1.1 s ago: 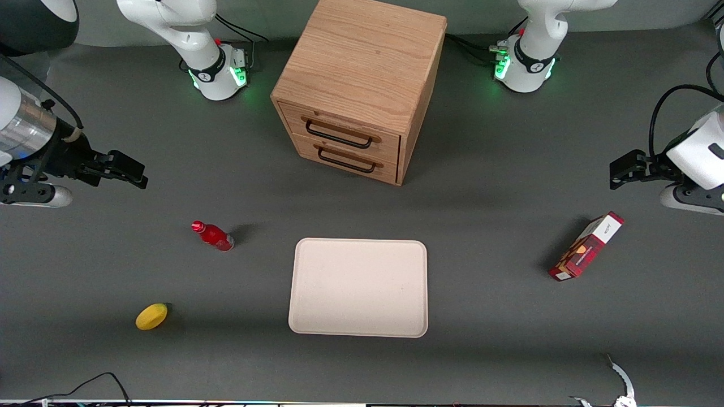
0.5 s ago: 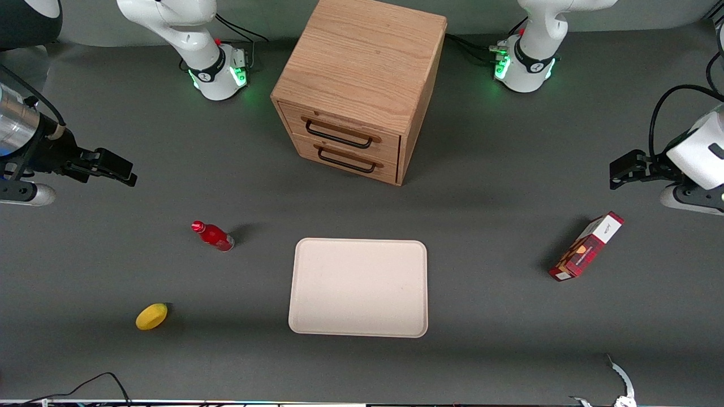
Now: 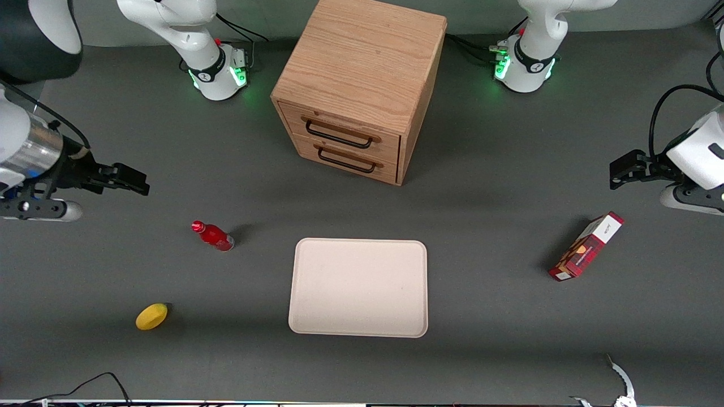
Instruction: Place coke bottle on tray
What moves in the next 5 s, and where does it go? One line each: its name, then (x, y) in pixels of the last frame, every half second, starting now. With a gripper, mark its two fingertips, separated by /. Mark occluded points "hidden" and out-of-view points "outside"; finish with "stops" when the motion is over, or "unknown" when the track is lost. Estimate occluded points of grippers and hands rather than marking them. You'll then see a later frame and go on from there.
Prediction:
red coke bottle: (214, 236) (214, 236) (214, 236) (214, 236) (214, 236) (214, 236) (211, 237) (208, 237) (195, 234) (178, 228) (223, 250)
gripper: (105, 190)/(147, 192) (139, 209)/(177, 208) (157, 216)/(192, 212) (171, 228)/(205, 224) (182, 229)/(213, 225) (191, 229)/(211, 227) (196, 229)/(207, 228) (193, 230)/(204, 229) (171, 230)/(184, 228) (151, 222)/(166, 219) (191, 241)/(205, 238)

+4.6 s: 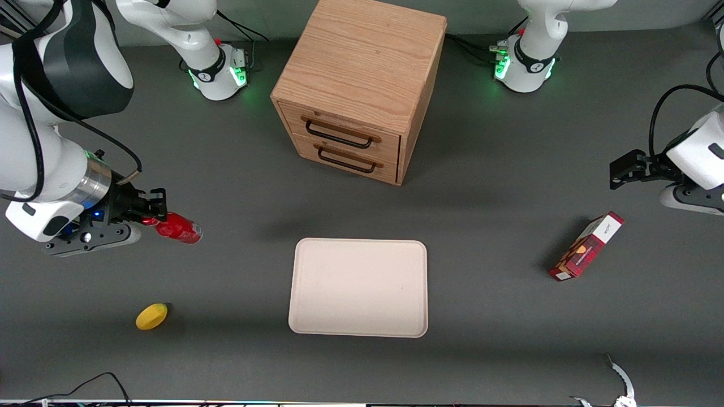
red coke bottle: (174, 227) (239, 257) (279, 283) (295, 299) (302, 305) stops
gripper: (150, 221)/(165, 218) (214, 250)/(228, 247) (268, 278)/(281, 277) (281, 293)/(293, 292) (286, 297)/(298, 296) (289, 299)/(301, 298) (282, 300)/(307, 299) (275, 300)/(311, 298) (240, 288)/(278, 287) (170, 244)/(210, 245) (113, 203)/(155, 202)

